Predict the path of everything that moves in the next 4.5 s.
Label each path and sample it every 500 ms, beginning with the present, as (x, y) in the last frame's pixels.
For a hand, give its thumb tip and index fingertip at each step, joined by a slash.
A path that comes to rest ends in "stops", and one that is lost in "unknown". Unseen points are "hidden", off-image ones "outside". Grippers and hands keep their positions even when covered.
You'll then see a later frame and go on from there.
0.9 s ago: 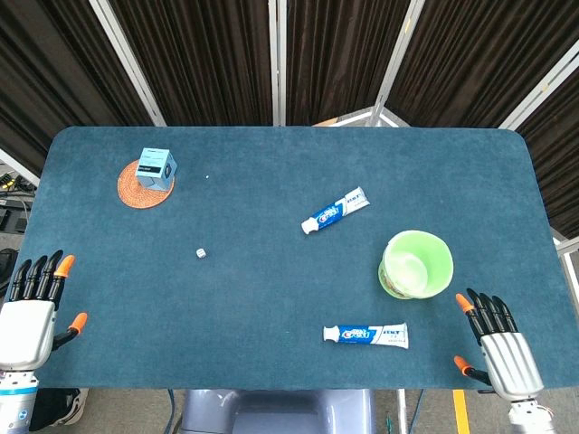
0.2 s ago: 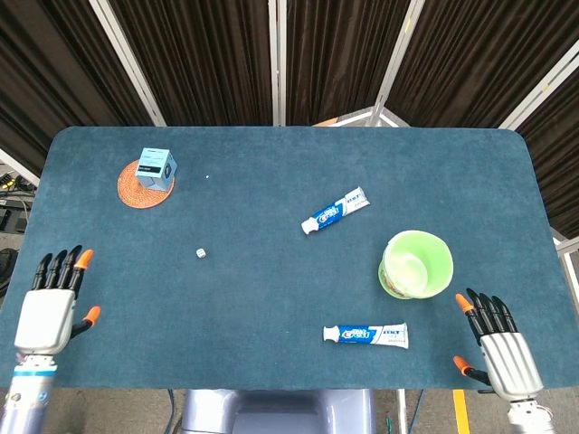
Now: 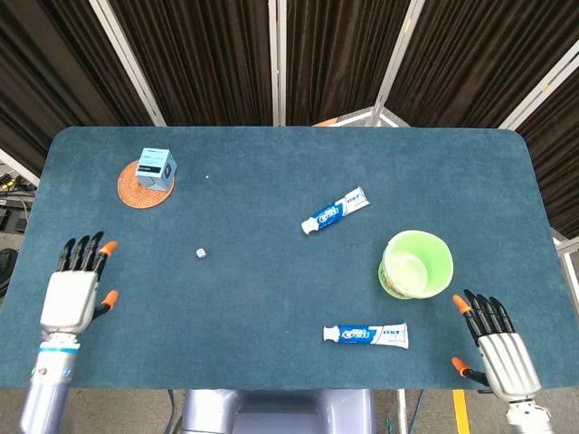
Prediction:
small white die: (201, 253) (201, 253) (201, 253) (201, 253) hidden hidden hidden hidden (212, 273) (213, 275)
left robot hand: (116, 292)/(115, 242) (158, 265)/(168, 225) (190, 253)/(203, 231) (198, 254)/(213, 238) (199, 255)/(211, 244) (199, 256)/(208, 247) (203, 258)/(214, 247) (208, 260)/(229, 237) (194, 269)/(221, 230) (169, 280)/(190, 236)
right robot hand: (454, 359)/(455, 297) (455, 359)/(457, 296) (459, 356)/(462, 292) (460, 353)/(465, 289) (462, 349)/(468, 286) (462, 348)/(470, 286) (461, 350)/(467, 287) stops

